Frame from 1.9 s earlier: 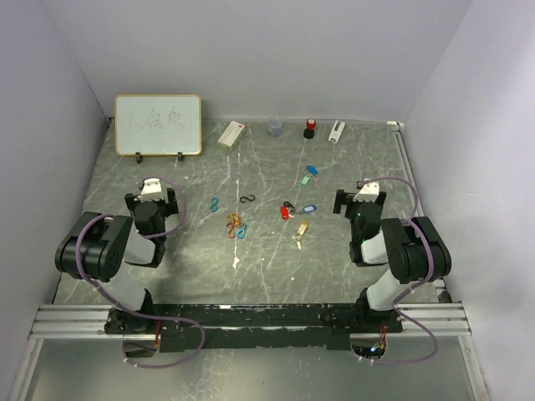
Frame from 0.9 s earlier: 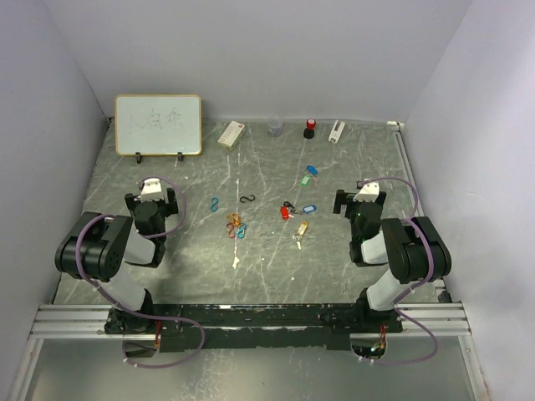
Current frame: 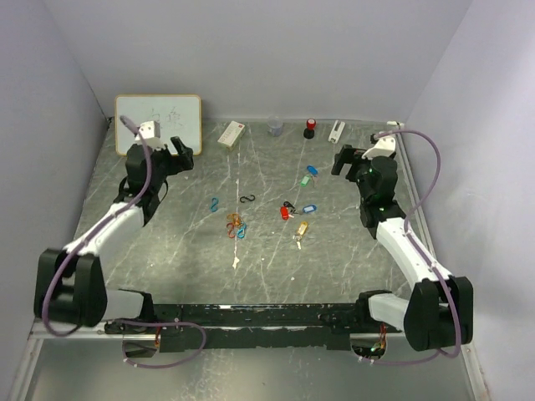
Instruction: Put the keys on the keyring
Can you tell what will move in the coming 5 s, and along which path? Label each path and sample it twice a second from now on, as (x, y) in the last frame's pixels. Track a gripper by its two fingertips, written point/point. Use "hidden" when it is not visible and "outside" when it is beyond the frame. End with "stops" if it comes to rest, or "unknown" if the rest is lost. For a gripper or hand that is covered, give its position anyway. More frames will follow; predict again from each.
robot's left gripper: (167, 154)/(192, 150) (179, 149)/(198, 145) (203, 176)/(225, 175) (202, 187)/(225, 185) (205, 196)/(226, 194) (204, 206)/(222, 204) (205, 205)/(222, 203) (206, 203)/(221, 202) (209, 203)/(220, 203) (214, 202)/(214, 202) (213, 202)/(213, 202)
robot's right gripper: (337, 154)/(366, 158) (317, 158)/(346, 157) (305, 170)/(335, 168) (303, 180)/(332, 179) (298, 183)/(325, 182) stops

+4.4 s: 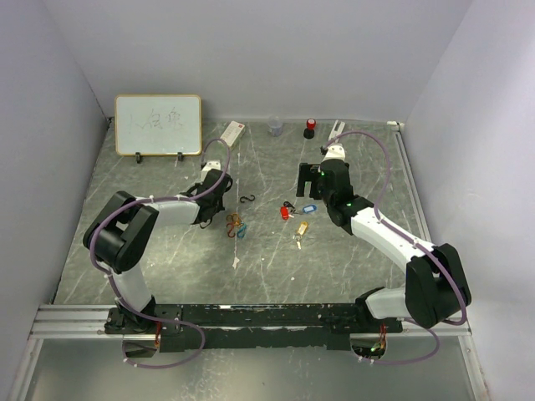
blue S-shaped carabiner: hidden hidden hidden hidden hidden hidden hidden hidden (229, 195) (237, 182) (247, 178)
key with black tag: (289, 206) (289, 206) (289, 206) (289, 206) (289, 206) (289, 206) (289, 206) (290, 205) (292, 198) (277, 189) (264, 190)
robot's left gripper: (214, 202)/(214, 202) (213, 203)/(213, 203) (219, 186)/(219, 186) (221, 187)/(221, 187) (222, 189)/(222, 189) (222, 191)/(222, 191) (222, 191)/(222, 191) (222, 191)/(222, 191) (227, 191)/(227, 191) (236, 180)/(236, 180) (247, 178)/(247, 178)
robot's right gripper: (299, 182)/(327, 181) (299, 183)/(326, 183) (292, 195)/(310, 193) (289, 204)/(302, 202) (289, 209)/(300, 206) (291, 209)/(297, 207) (293, 209)/(296, 208) (294, 209)/(295, 208) (291, 188)/(292, 188) (277, 180)/(278, 180) (263, 181)/(264, 181)

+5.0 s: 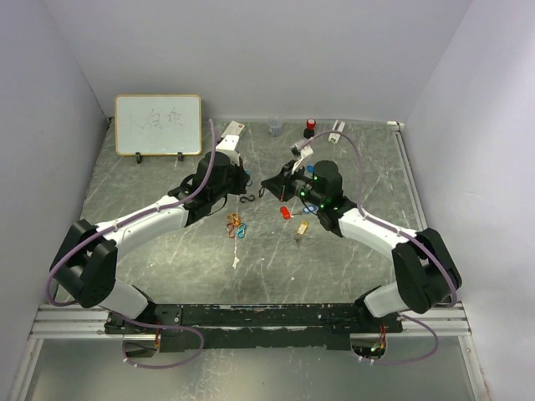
blue S-shaped carabiner: (248, 178) (254, 180) (258, 180) (260, 183) (261, 184) (260, 185) (260, 185) (259, 182) (258, 179) hidden hidden
key with black tag: (262, 190) (266, 193) (267, 191) (265, 191) (264, 192) (265, 194) (265, 195) (262, 191) (256, 189) (241, 186) (218, 182)
robot's left gripper: (250, 178)/(250, 178) (256, 179)/(256, 179) (261, 181)/(261, 181) (262, 183)/(262, 183) (262, 185)/(262, 185) (263, 185)/(263, 185) (262, 185)/(262, 185) (262, 182)/(262, 182) (261, 178)/(261, 178) (245, 173)/(245, 173) (212, 168)/(212, 168)
robot's right gripper: (262, 182)/(263, 182) (266, 187)/(266, 187) (265, 184)/(266, 184) (264, 184)/(265, 183) (263, 185)/(264, 184) (263, 186)/(263, 185) (262, 188)/(262, 187) (261, 190)/(262, 189) (265, 191)/(278, 181) (279, 182)/(300, 177) (280, 183)/(303, 179)

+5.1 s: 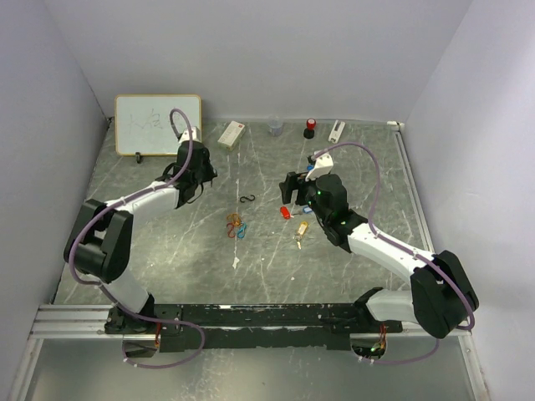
key with black tag: (211, 180) (210, 178) (209, 181) (217, 181) (225, 180) (233, 180) (230, 182) (234, 182) stops
robot's left gripper: (211, 168)/(211, 168) (205, 166)/(205, 166) (206, 170)/(207, 170) (207, 171)/(208, 170) (212, 169)/(213, 169) (233, 170)/(234, 169) (234, 170)/(235, 169) stops
robot's right gripper: (280, 183)/(303, 179) (281, 184)/(304, 180) (277, 189)/(299, 184) (274, 193)/(295, 188) (265, 189)/(280, 185) (246, 181)/(254, 179) (244, 182)/(250, 181) (238, 176)/(245, 175) (238, 176)/(244, 175) stops

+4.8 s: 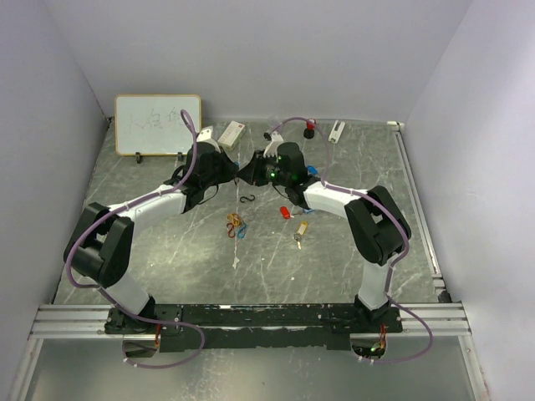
blue S-shaped carabiner: (237, 169) (238, 169) (244, 168) (296, 161) (322, 171) (338, 185) hidden hidden (338, 185) stops
key with black tag: (236, 180) (235, 181) (243, 182) (293, 175) (318, 183) (333, 196) (333, 196) hidden hidden hidden hidden
robot's left gripper: (238, 168)/(239, 168) (236, 168)/(240, 167) (226, 169)/(241, 165) (214, 165)/(232, 160) (219, 169)/(237, 165) (222, 173)/(240, 169) (225, 182)/(242, 178) (226, 188)/(240, 186) (232, 191)/(247, 192) (236, 194)/(251, 198) (239, 194)/(254, 199)
robot's right gripper: (237, 174)/(240, 173) (239, 173)/(240, 173) (244, 175)/(245, 175) (295, 162)/(296, 163) (336, 177)/(337, 178) (336, 181)/(347, 189) (304, 182)/(317, 184) (274, 199)/(286, 198) (276, 195)/(289, 194) (285, 187)/(298, 187) (288, 188)/(301, 188)

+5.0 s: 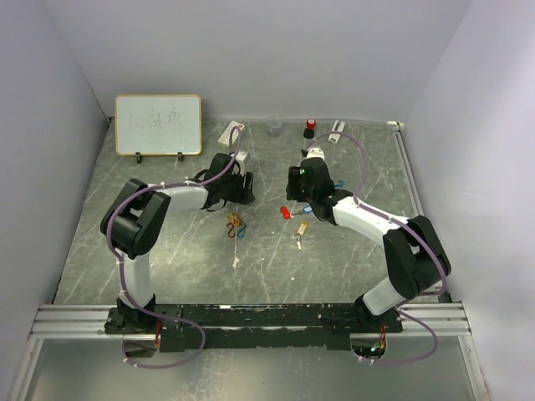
robot's left gripper: (239, 194)/(254, 199) (247, 199)/(262, 204) (247, 199)/(261, 204) (249, 198)/(260, 202) (252, 198)/(255, 199) (255, 198)/(255, 198) (248, 197)/(248, 197) (245, 192)/(245, 192) stops
robot's right gripper: (288, 188)/(301, 188) (288, 189)/(301, 189) (293, 188)/(306, 188) (294, 188)/(306, 188) (294, 188)/(307, 188) (293, 189)/(306, 189) (285, 197)/(295, 196) (274, 203)/(283, 202) (275, 208)/(283, 207) stops

